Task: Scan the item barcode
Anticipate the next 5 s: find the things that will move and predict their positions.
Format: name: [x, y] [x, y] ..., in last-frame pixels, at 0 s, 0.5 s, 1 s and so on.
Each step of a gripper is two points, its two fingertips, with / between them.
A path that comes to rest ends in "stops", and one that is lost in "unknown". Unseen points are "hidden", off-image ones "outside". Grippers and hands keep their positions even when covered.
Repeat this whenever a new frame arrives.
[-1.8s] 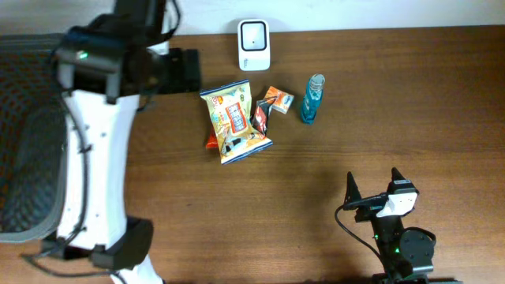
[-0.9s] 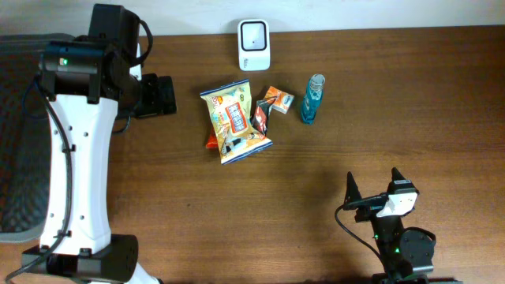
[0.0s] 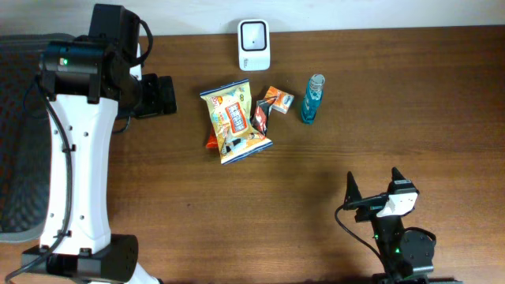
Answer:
blue mouthwash bottle: [312, 99] [312, 99] [312, 99] [312, 99] [312, 99] [312, 99] [318, 101] [326, 111] [335, 133] [337, 140] [337, 140]
robot's right gripper: [350, 171]/[389, 167] [335, 191]/[367, 161] [331, 157]/[369, 137] [300, 110]/[326, 111] [308, 75]/[342, 81] [306, 70]/[331, 74] [317, 80]/[334, 83] [347, 88]/[361, 91] [357, 110]/[381, 117] [319, 126]/[345, 144] [329, 127]/[347, 150]

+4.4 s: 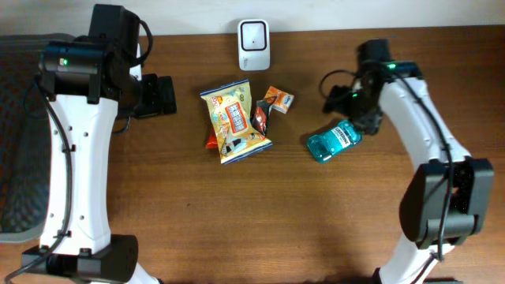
blue mouthwash bottle: [337, 140] [337, 140] [332, 134] [304, 101] [275, 80] [282, 82] [293, 83] [289, 86] [291, 88] [305, 94] [322, 97]
small orange tissue pack: [279, 99] [279, 99] [279, 99] [273, 95] [264, 89] [264, 89] [261, 86] [256, 83] stops
robot's right gripper: [325, 112]/[354, 127] [328, 126]/[347, 148] [328, 128]/[342, 140] [295, 77]/[310, 81] [270, 74]/[294, 78] [271, 83]/[291, 83] [315, 83]/[342, 84] [289, 79]/[319, 78] [270, 75]/[294, 94] [309, 92]/[337, 106] [323, 90]/[341, 96]

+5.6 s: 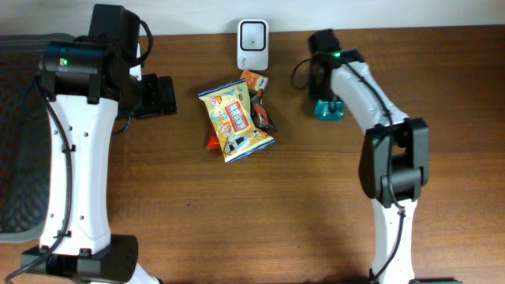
blue mouthwash bottle: [328, 98] [317, 110] [318, 110] [319, 113] [320, 116] [307, 107] [294, 98] [285, 79] [279, 54] [432, 86] [503, 154]
robot's right gripper: [322, 94]/[341, 94] [306, 106]/[336, 103] [321, 106]/[342, 117] [305, 106]/[319, 111] [319, 108]/[327, 108] [285, 116]/[312, 114] [284, 117]/[302, 116] [261, 41]/[280, 41] [250, 40]/[268, 40] [436, 67]/[454, 77] outside

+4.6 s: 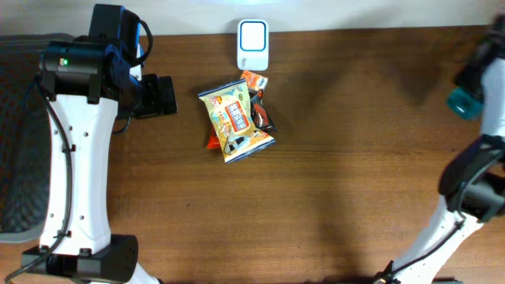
blue mouthwash bottle: [470, 95] [502, 157] [499, 166] stops
yellow snack bag: [236, 121] [236, 121] [236, 121] [236, 121] [239, 122] [273, 133] [319, 145] [320, 142] [320, 146] stops
black and red snack packet: [261, 114] [261, 114] [261, 114] [261, 114] hidden hidden [283, 103] hidden hidden [287, 109] [287, 109]
robot's right gripper: [469, 87]/[485, 100] outside outside [270, 94]/[299, 99] [245, 136]/[262, 135] [295, 111]/[295, 111] [302, 96]/[313, 95] [281, 130]/[309, 121] [296, 121]/[296, 121] [261, 101]/[293, 92] [274, 104]/[288, 97]

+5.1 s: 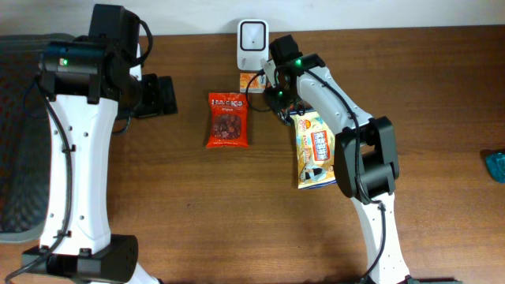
black and red snack packet: [287, 109] [276, 80] hidden hidden hidden hidden [492, 126] stops
small orange tissue pack: [252, 83] [252, 83] [252, 83] [252, 83] [252, 83] [252, 83] [252, 83] [252, 83] [257, 93] [266, 110] hidden
robot's right gripper: [271, 106]/[285, 98] [270, 67]/[270, 66] [257, 36]/[257, 36] [331, 3]/[331, 3] outside [503, 125]/outside [300, 59]/[328, 48] [254, 91]/[264, 76] [253, 92]/[256, 88] [266, 110]/[277, 101] [267, 112]/[272, 106]

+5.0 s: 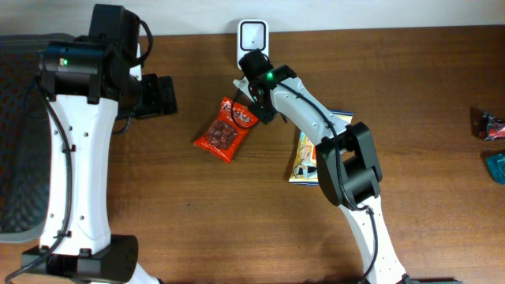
small orange tissue pack: hidden [261, 111] [282, 115] [281, 116] [269, 87] [274, 73] [279, 59] [283, 48] hidden hidden hidden
robot's right gripper: [267, 112]/[272, 106] [263, 114]/[265, 114] [306, 104]/[319, 104] [282, 116]/[293, 118] [275, 88]/[275, 88] [281, 83]/[281, 83] [275, 86]/[276, 86] [285, 41]/[285, 41] [266, 30]/[266, 30] [285, 26]/[285, 26] [491, 105]/[492, 105]

